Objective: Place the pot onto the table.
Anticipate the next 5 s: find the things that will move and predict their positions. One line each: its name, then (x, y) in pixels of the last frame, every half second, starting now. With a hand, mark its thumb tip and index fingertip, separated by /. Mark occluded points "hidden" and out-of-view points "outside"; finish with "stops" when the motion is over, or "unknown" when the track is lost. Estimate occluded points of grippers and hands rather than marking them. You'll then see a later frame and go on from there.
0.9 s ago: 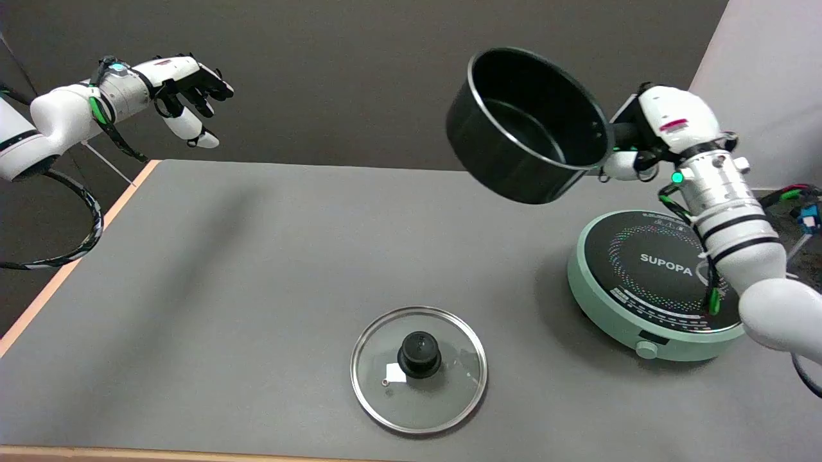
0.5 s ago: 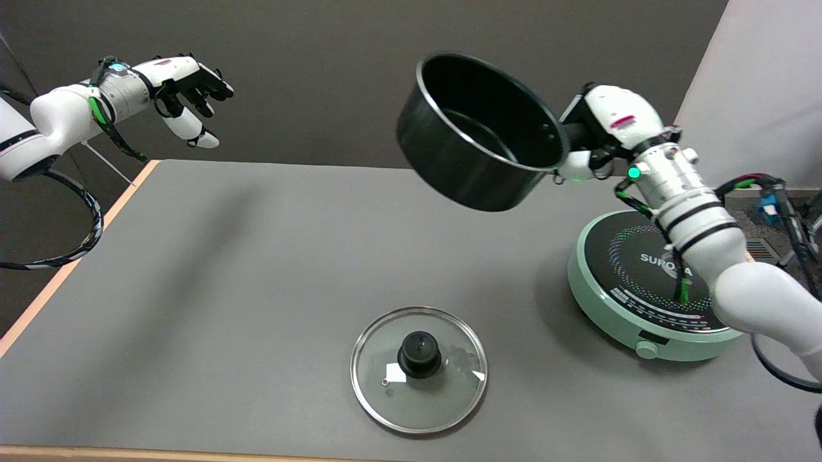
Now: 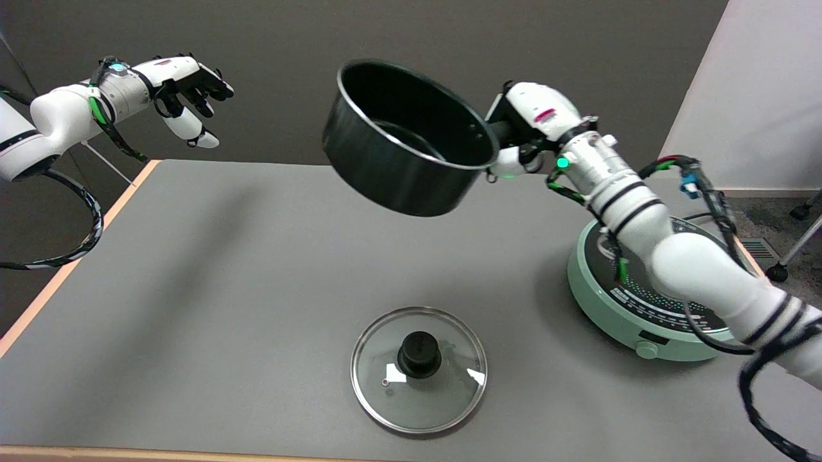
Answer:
black saucepan: (412, 137) (383, 158) (383, 164) (384, 171) (396, 177) (411, 184) (419, 194) (424, 204) (427, 212) stops
right robot hand: (485, 164)/(498, 142) (453, 181)/(461, 160) (451, 183)/(460, 165) (448, 184)/(459, 170) (457, 189)/(467, 177) (471, 194)/(480, 186) (480, 202)/(488, 195) (485, 213)/(491, 205) (488, 221)/(494, 212) (489, 224)/(496, 215) (489, 228)/(494, 213)

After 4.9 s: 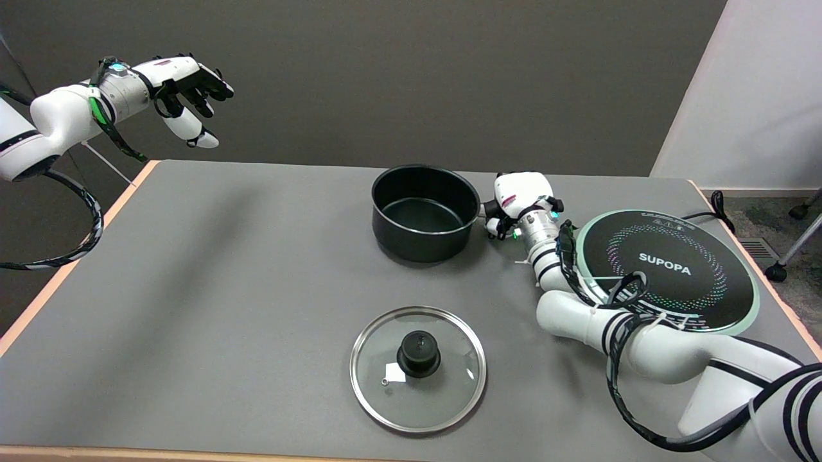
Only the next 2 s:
right robot hand: (489, 226)/(495, 217) (485, 236)/(493, 195) (477, 198)/(487, 133) (504, 153)/(543, 75) (531, 109)/(600, 16)

